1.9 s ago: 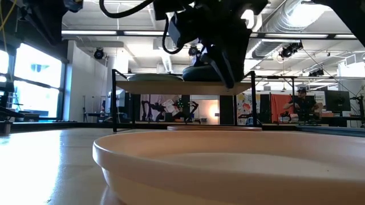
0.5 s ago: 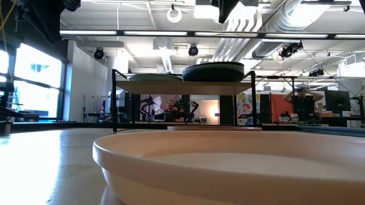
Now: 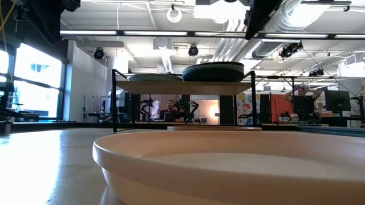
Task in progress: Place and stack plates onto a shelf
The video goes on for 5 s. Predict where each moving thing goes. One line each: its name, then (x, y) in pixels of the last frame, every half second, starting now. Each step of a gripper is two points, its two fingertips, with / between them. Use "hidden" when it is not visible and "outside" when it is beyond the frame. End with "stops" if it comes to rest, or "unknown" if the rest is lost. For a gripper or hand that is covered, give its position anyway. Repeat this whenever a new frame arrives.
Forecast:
orange plate: (214, 130) (214, 130) (214, 130) (214, 130) (214, 130) (214, 130) (214, 130) (219, 130) (202, 108) (172, 62) (161, 38)
robot's left gripper: (54, 44)/(58, 42) (59, 43)/(62, 40) (66, 41)/(70, 38) (68, 41)/(72, 39) (69, 43)/(73, 41) (69, 44)/(73, 41) (69, 44)/(73, 41) (69, 44)/(73, 41) (79, 40)/(84, 37) (80, 36)/(86, 32) (99, 38)/(105, 33)
robot's right gripper: (249, 33)/(247, 38) (260, 52)/(258, 56) (251, 61)/(245, 66) (253, 88)/(245, 91) (248, 120)/(240, 120) (245, 131)/(239, 130) (249, 143)/(242, 141) (245, 142)/(245, 141) (221, 103)/(221, 103) (185, 40)/(185, 40) (177, 17)/(177, 17)

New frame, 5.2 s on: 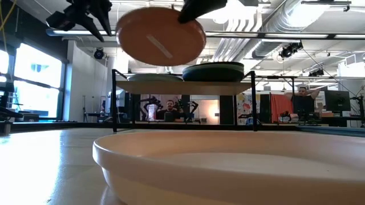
orange plate: (161, 36) (163, 39) (165, 41) (164, 40) (162, 38) (160, 36) (156, 34) (151, 37) (152, 48) (153, 59) (153, 69)
robot's left gripper: (105, 42)/(111, 38) (125, 48)/(130, 44) (126, 55)/(131, 51) (128, 53)/(129, 52) (130, 53)/(130, 53) (128, 54)/(128, 54) (128, 51)/(128, 51) (124, 47)/(124, 47) (124, 44)/(124, 44) (130, 59)/(130, 59) (132, 72)/(132, 72)
robot's right gripper: (180, 22)/(180, 22) (182, 26)/(182, 26) (181, 29)/(181, 29) (179, 26)/(179, 26) (178, 25)/(178, 25) (180, 24)/(177, 26) (189, 21)/(187, 23) outside/(198, 4) stops

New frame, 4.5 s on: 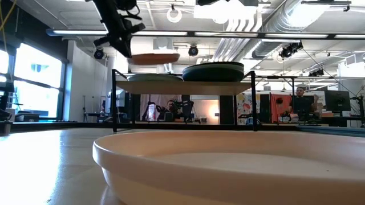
orange plate: (153, 59) (153, 69) (153, 73) stops
robot's left gripper: (130, 59)/(130, 59) (132, 72)/(132, 72) (132, 73)/(134, 73) (139, 70)/(143, 68) (140, 67)/(142, 65) (136, 69)/(138, 67) (137, 67)/(139, 65) (137, 39)/(139, 36) (132, 27)/(134, 23) stops
robot's right gripper: outside/(200, 4) outside/(200, 4) (204, 3)/(203, 8) (205, 4)/(204, 8) (208, 6)/(207, 11) (208, 6)/(207, 11) (209, 7)/(208, 12) (226, 22)/(226, 30) (305, 72)/(294, 76) outside/(352, 109) outside

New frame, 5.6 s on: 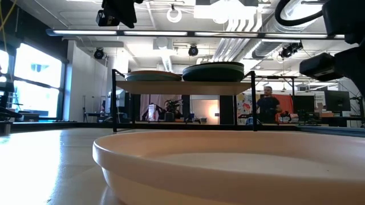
beige plate: hidden hidden hidden hidden hidden hidden (364, 96) (348, 99) (326, 103) (304, 91) (256, 50)
robot's left gripper: (133, 28)/(134, 24) (133, 28)/(134, 25) (133, 28)/(134, 25) (133, 28)/(134, 25) (133, 28)/(135, 24) (133, 29)/(135, 25) (133, 30)/(135, 26) (135, 36)/(139, 28) (155, 32)/(160, 24) (161, 29)/(166, 21) (167, 26)/(172, 18)
robot's right gripper: outside outside outside outside outside outside outside (345, 73)/(345, 73) (310, 74)/(310, 74) (292, 67)/(292, 67) (257, 31)/(257, 31)

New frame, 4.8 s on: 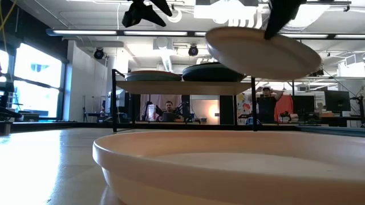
beige plate: (263, 54) (244, 44) (235, 46) (216, 40) (204, 35) (200, 32) (197, 30) (195, 29) (191, 31) (182, 38) (168, 51)
robot's left gripper: (165, 26)/(171, 17) (170, 23)/(174, 15) (169, 24)/(174, 16) (168, 25)/(174, 18) (167, 28)/(173, 21) (167, 29)/(173, 23) (168, 28)/(171, 24) (168, 28)/(169, 28) (167, 29)/(168, 28) (158, 38)/(159, 38) (144, 51)/(145, 51)
robot's right gripper: (267, 41)/(267, 41) (254, 30)/(254, 30) (251, 35)/(251, 35) (237, 36)/(237, 36) (227, 32)/(227, 32) (223, 29)/(223, 29) (223, 29)/(223, 29) (222, 28)/(222, 28) (217, 22)/(220, 26) (222, 12)/(226, 18) (228, 13)/(232, 19)

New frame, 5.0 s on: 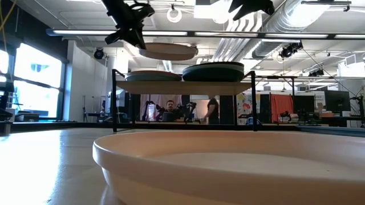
beige plate: (168, 51) (158, 58) (153, 63) (155, 67) (155, 68) (155, 70) stops
robot's left gripper: (144, 51)/(145, 51) (129, 59)/(130, 59) (132, 65)/(133, 64) (133, 68)/(134, 68) (134, 72)/(135, 72) (131, 73)/(135, 71) (128, 73)/(133, 71) (139, 61)/(144, 56) (143, 42)/(147, 35) (121, 39)/(125, 32) (116, 46)/(120, 41)
robot's right gripper: (228, 13)/(232, 19) (230, 15)/(234, 20) (230, 15)/(234, 20) (230, 15)/(234, 20) (231, 16)/(235, 21) (232, 17)/(236, 22) (232, 17)/(236, 22) (230, 17)/(233, 23) (225, 27)/(228, 35) (237, 61)/(238, 68) (239, 95)/(239, 101)

